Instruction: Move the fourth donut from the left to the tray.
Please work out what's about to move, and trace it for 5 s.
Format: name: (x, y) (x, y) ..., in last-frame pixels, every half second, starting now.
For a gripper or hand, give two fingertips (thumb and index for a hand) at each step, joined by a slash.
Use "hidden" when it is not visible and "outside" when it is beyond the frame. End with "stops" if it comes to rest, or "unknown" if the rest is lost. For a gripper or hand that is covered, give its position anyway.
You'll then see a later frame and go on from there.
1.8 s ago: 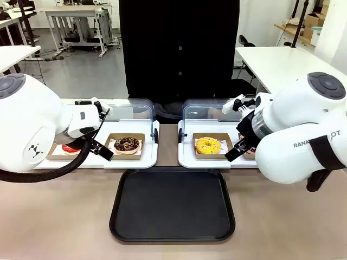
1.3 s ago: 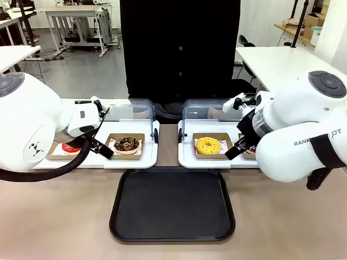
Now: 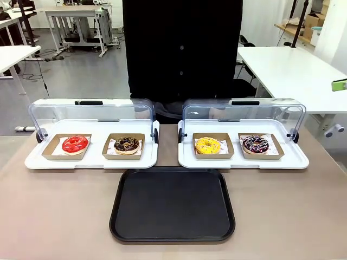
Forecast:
human hand: (211, 115)/(215, 122) (211, 115)/(215, 122) (211, 115)/(215, 122) (210, 115)/(215, 122) (210, 115)/(214, 122) (210, 115)/(214, 122) (210, 115)/(215, 122) (240, 99)/(243, 111) (269, 83)/(271, 100) (266, 90)/(268, 103) (266, 90)/(268, 103)
robot's right gripper: (333, 86)/(332, 87) (341, 88)/(344, 88) stops

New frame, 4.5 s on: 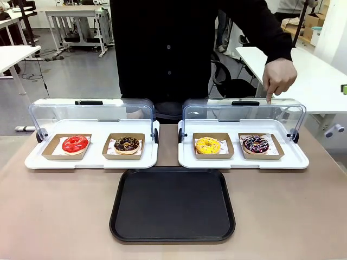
robot's right gripper: (340, 90)/(343, 90) (340, 90)/(343, 90) (340, 90)/(343, 90) (330, 90)/(332, 94) (298, 110)/(304, 128) (289, 128)/(292, 151) (289, 128)/(292, 151) (285, 133)/(289, 156) (280, 138)/(285, 159) (275, 139)/(280, 159) (273, 143)/(278, 163)

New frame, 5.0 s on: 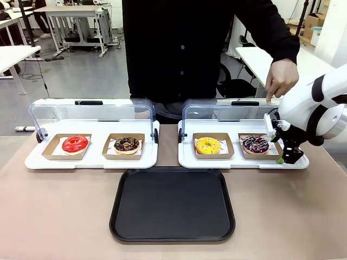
dark drizzled donut in cardboard box: (260, 146) (260, 146) (260, 145) (260, 144) (260, 143) (254, 140) (244, 136) (234, 139) (222, 146) (192, 163) (182, 177)
human hand: (267, 90)/(268, 103) (267, 90)/(268, 103) (267, 90)/(268, 103) (267, 89)/(268, 102) (230, 103)/(232, 115) (216, 111)/(219, 120) (210, 115)/(215, 122) stops
robot's right gripper: (273, 143)/(278, 163) (274, 154)/(275, 157) (275, 154)/(277, 161) (276, 157)/(276, 158) (276, 157)/(276, 157) (276, 152)/(276, 152) (261, 153)/(261, 154) (248, 158)/(248, 159) (242, 163)/(242, 163) (207, 182)/(207, 183) (188, 204)/(188, 205)

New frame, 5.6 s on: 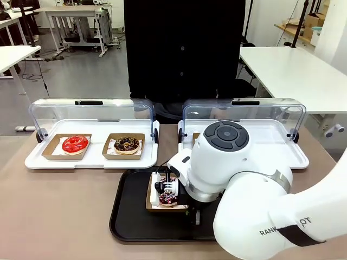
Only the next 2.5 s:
robot's right gripper: (189, 210)/(189, 216) (187, 200)/(187, 216) (188, 182)/(186, 210) (195, 174)/(193, 206) stops

